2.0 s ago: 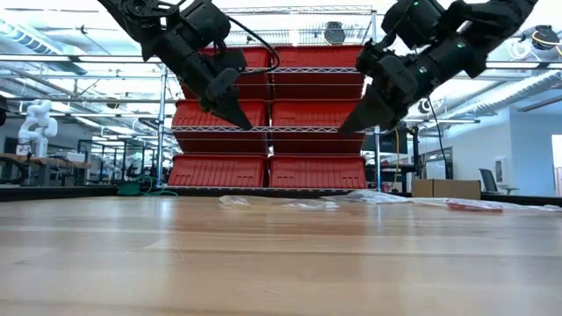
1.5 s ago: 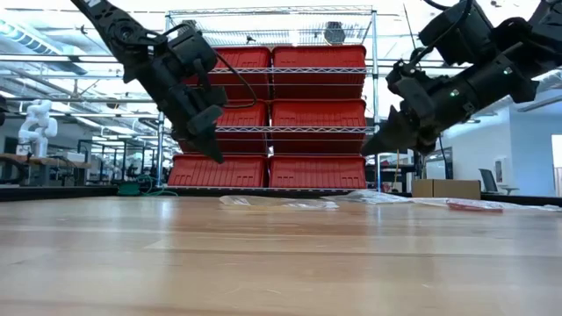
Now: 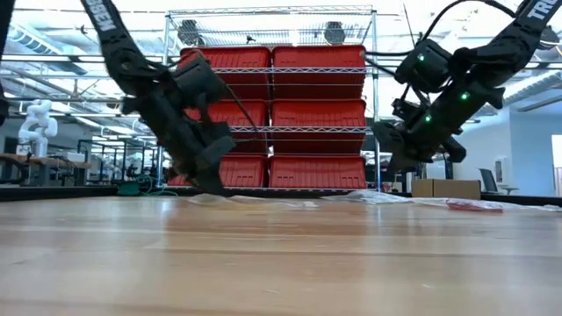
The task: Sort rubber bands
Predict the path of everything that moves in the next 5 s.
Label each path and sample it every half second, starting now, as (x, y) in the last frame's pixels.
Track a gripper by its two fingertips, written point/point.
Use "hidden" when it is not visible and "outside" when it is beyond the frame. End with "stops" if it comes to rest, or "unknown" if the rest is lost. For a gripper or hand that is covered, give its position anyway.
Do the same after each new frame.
clear bag of yellow rubber bands: (252, 202) (233, 203) (217, 202) (204, 201) (190, 201) (178, 200) (176, 200) stops
clear bag of black rubber bands: (367, 197) (367, 197) (367, 197) (367, 197) (367, 197) (366, 197) (361, 197) (356, 197) (348, 198) (335, 200) (322, 203)
robot's left gripper: (220, 206)/(220, 206) (237, 162)/(237, 162) (230, 203)/(230, 203) (188, 195)/(188, 195) (225, 170)/(225, 170) (229, 197)/(229, 197) (224, 200)/(224, 200) (216, 200)/(216, 200) (222, 181)/(222, 181) (227, 166)/(227, 166) (215, 177)/(215, 177)
robot's right gripper: (387, 171)/(387, 171) (382, 165)/(382, 165) (377, 164)/(377, 164) (378, 165)/(378, 165) (366, 165)/(366, 165) (376, 168)/(376, 168) (377, 166)/(377, 166) (361, 196)/(361, 196) (331, 200)/(331, 200) (321, 205)/(321, 205) (310, 199)/(310, 199)

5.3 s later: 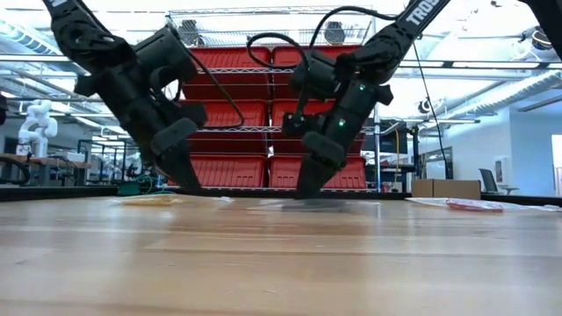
clear bag of black rubber bands: (314, 205) (313, 205) (313, 205) (303, 205) (293, 205) stops
clear bag of red rubber bands: (480, 205) (480, 205) (480, 205) (480, 205) (480, 205) (480, 205) (469, 204) (463, 205) (467, 208) (461, 209) (451, 208)
robot's left gripper: (198, 193)/(198, 193) (205, 181)/(205, 181) (177, 203)/(177, 203) (188, 193)/(188, 193) (195, 186)/(195, 186) (196, 185)/(196, 185) (223, 169)/(223, 169) stops
robot's right gripper: (296, 201)/(296, 201) (286, 191)/(286, 191) (281, 181)/(281, 181) (275, 206)/(275, 206) (264, 201)/(264, 201) (339, 169)/(339, 169) (444, 199)/(444, 199) (412, 212)/(412, 212) (438, 218)/(438, 218) (444, 200)/(444, 200) (443, 209)/(443, 209)

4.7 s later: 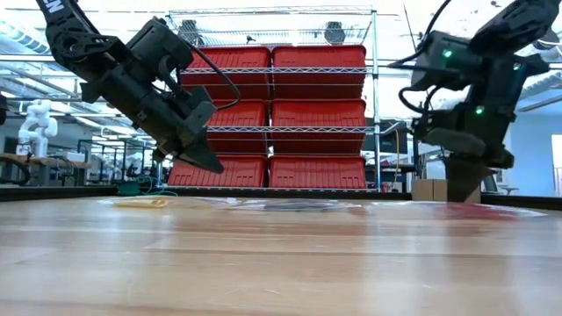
clear bag of red rubber bands: (459, 209) (445, 207) stops
robot's left gripper: (222, 170)/(222, 170) (221, 170)/(221, 170) (222, 170)/(222, 170) (222, 170)/(222, 170) (203, 93)/(204, 92) (183, 75)/(184, 75) (167, 73)/(168, 73) (169, 81)/(169, 81) (163, 107)/(163, 106) (155, 109)/(156, 109) (151, 119)/(152, 119)
robot's right gripper: (451, 211)/(451, 211) (439, 208)/(439, 208) (434, 206)/(434, 206) (430, 188)/(430, 188) (419, 138)/(419, 138) (407, 67)/(407, 67) (429, 56)/(429, 56) (422, 98)/(422, 98) (423, 111)/(423, 111) (425, 112)/(425, 112) (424, 117)/(424, 117)

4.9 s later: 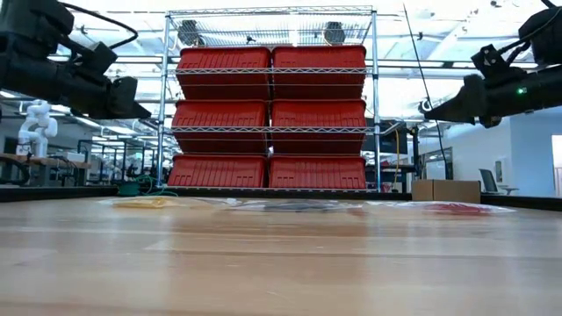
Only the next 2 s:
robot's left gripper: (151, 116)/(152, 116) (147, 131)/(148, 131) stops

